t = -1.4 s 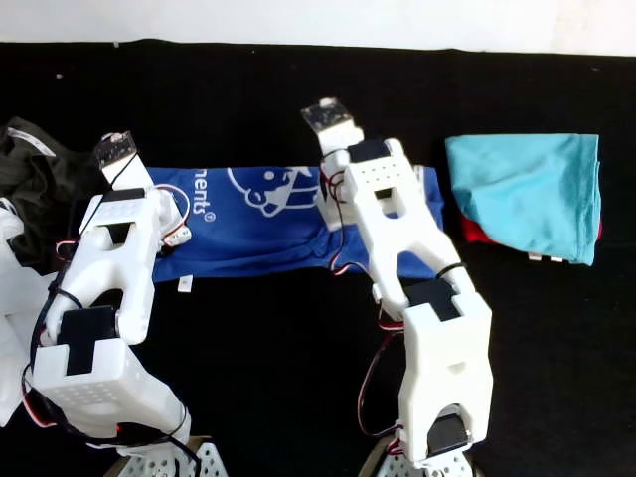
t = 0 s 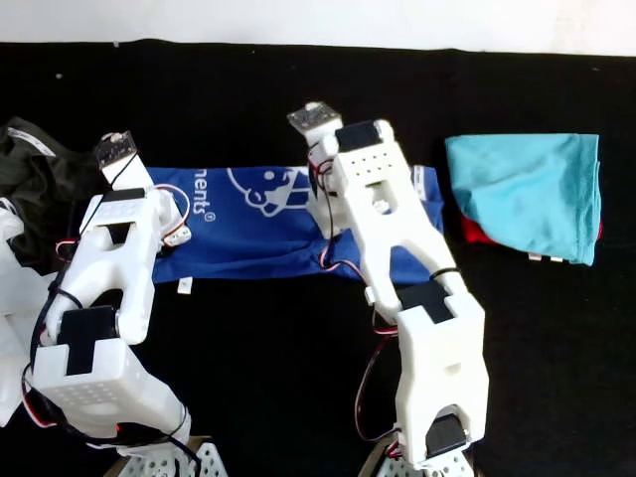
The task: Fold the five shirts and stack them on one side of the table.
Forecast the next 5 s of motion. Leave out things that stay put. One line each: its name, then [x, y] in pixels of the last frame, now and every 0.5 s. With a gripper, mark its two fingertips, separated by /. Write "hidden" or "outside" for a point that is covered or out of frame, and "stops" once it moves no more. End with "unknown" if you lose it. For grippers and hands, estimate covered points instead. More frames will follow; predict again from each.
right gripper: [344, 236]/[352, 233] [343, 236]/[351, 233] [342, 236]/[350, 233] [341, 233]/[349, 230] [340, 225]/[347, 223] [338, 218]/[346, 215] [341, 210]/[349, 207] [343, 230]/[351, 227] [336, 226]/[344, 223] [345, 213]/[353, 210] [385, 209]/[393, 207]

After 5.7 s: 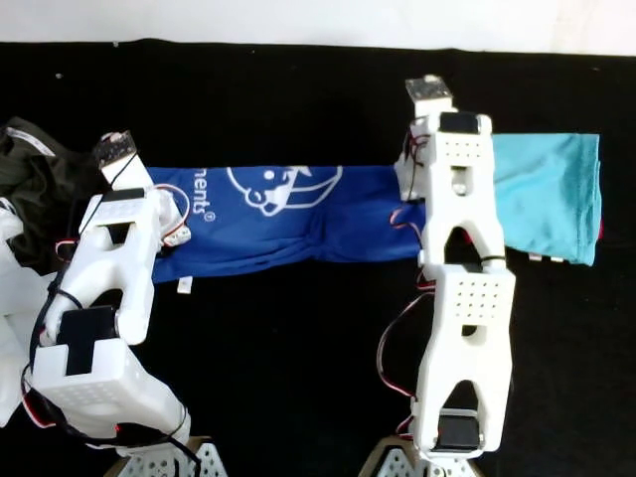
right gripper: [421, 204]/[429, 204] [396, 182]/[404, 181] [404, 200]/[412, 199] [368, 207]/[376, 206] [335, 223]/[343, 221] [311, 241]/[319, 238] [324, 234]/[332, 231] [384, 213]/[392, 212] [412, 242]/[420, 242] [424, 229]/[432, 229] [424, 238]/[432, 238]

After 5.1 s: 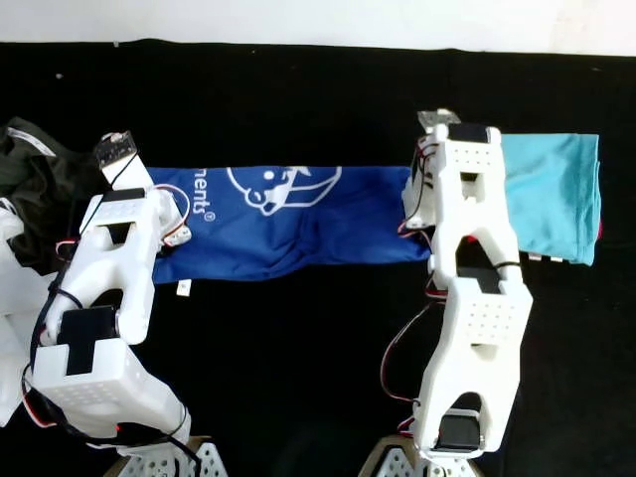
blue shirt with white print: [280, 219] [280, 219] [280, 219] [280, 219] [278, 218] [276, 218] [274, 218] [274, 218] [272, 217] [259, 217] [261, 217]
left gripper: [153, 252]/[164, 252] [153, 252]/[164, 252] [153, 252]/[164, 252] [150, 251]/[163, 250] [135, 242]/[157, 238] [120, 233]/[151, 225] [108, 226]/[146, 217] [109, 228]/[144, 222] [113, 227]/[138, 225] [110, 224]/[119, 223] [141, 210]/[149, 211]
right gripper: [423, 241]/[431, 241] [426, 263]/[434, 263] [428, 285]/[437, 285] [430, 303]/[439, 303] stops

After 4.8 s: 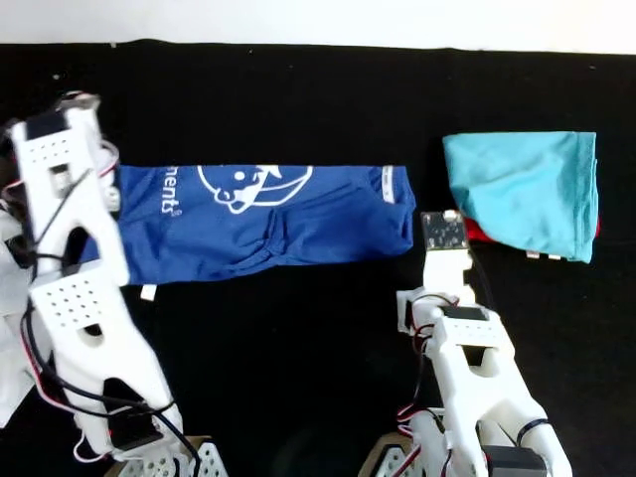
blue shirt with white print: [245, 219] [283, 216] [327, 215] [330, 214] [332, 213] [334, 213] [335, 215] [338, 216] stops
left gripper: [95, 222]/[103, 221] [211, 194]/[219, 196] [360, 197]/[367, 201] [356, 195]/[363, 199] [351, 194]/[358, 197] [360, 202]/[367, 205] [378, 209]/[385, 212] [378, 215]/[390, 220] [369, 219]/[386, 224] [357, 216]/[377, 220] [345, 213]/[367, 217]

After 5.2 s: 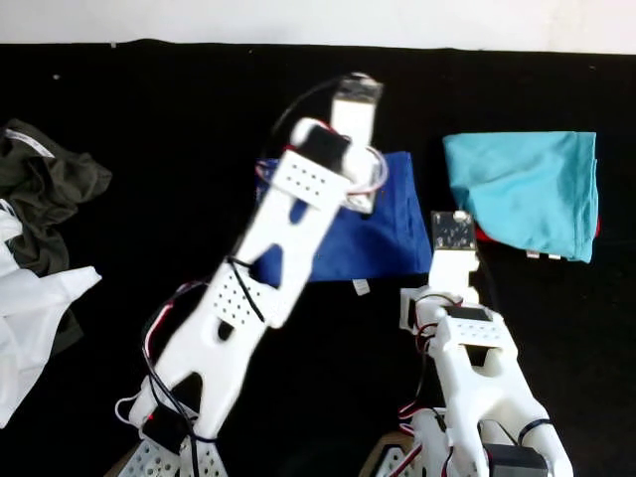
left gripper: [341, 212]/[364, 216] [331, 218]/[355, 221] [299, 188]/[326, 189] [268, 234]/[290, 236] [266, 229]/[289, 232] [234, 240]/[257, 237] [211, 249]/[232, 243] stops
right gripper: [433, 302]/[442, 302] [433, 302]/[442, 302] [450, 247]/[463, 247] [411, 181]/[437, 180] [408, 179]/[439, 179] [400, 174]/[436, 173] [392, 192]/[429, 190] [389, 205]/[420, 203] [394, 205]/[415, 204] [398, 204]/[411, 204] [410, 198]/[418, 198]

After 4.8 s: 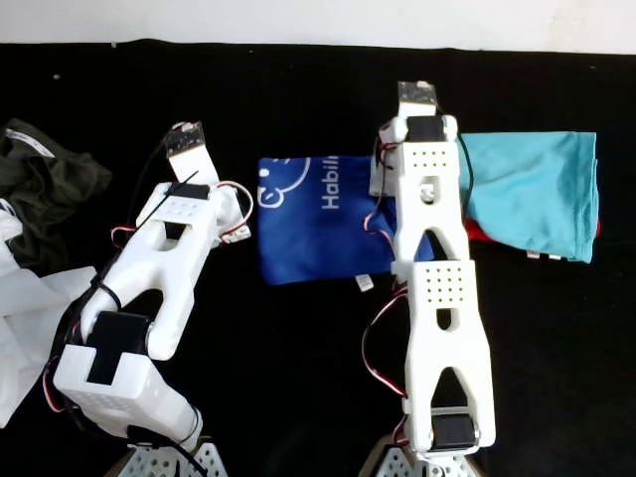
blue shirt with white print: [343, 217] [364, 214] [372, 221] [368, 219] [368, 220] [380, 208] [395, 193] [459, 193] [513, 193] [525, 194] [538, 196]
right gripper: [399, 203]/[408, 203] [425, 190]/[433, 190] [404, 198]/[433, 198] [383, 201]/[421, 198] [385, 207]/[410, 205] [403, 202]/[418, 201] [423, 194]/[432, 194] [485, 193]/[494, 194] [535, 189]/[545, 193] [544, 177]/[560, 183] [552, 164]/[575, 173]

